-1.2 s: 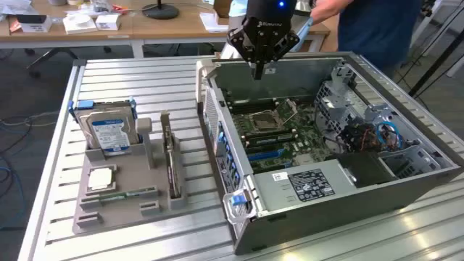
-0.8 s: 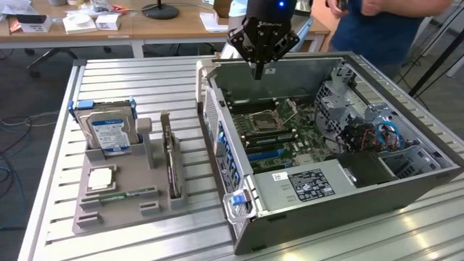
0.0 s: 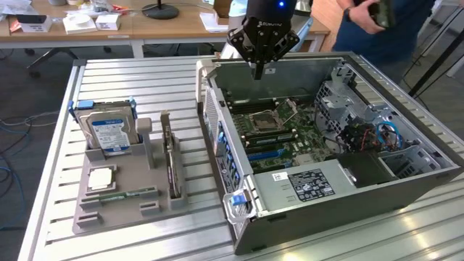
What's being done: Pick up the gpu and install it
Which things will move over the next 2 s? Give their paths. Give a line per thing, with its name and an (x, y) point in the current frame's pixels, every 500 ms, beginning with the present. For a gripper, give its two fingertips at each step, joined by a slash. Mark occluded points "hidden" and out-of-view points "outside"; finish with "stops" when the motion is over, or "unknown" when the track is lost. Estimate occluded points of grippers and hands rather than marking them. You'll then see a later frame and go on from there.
gripper: (256, 77)/(255, 77) (253, 77)/(253, 77) (247, 78)/(247, 78) (240, 79)/(240, 79) (234, 79)/(234, 79)

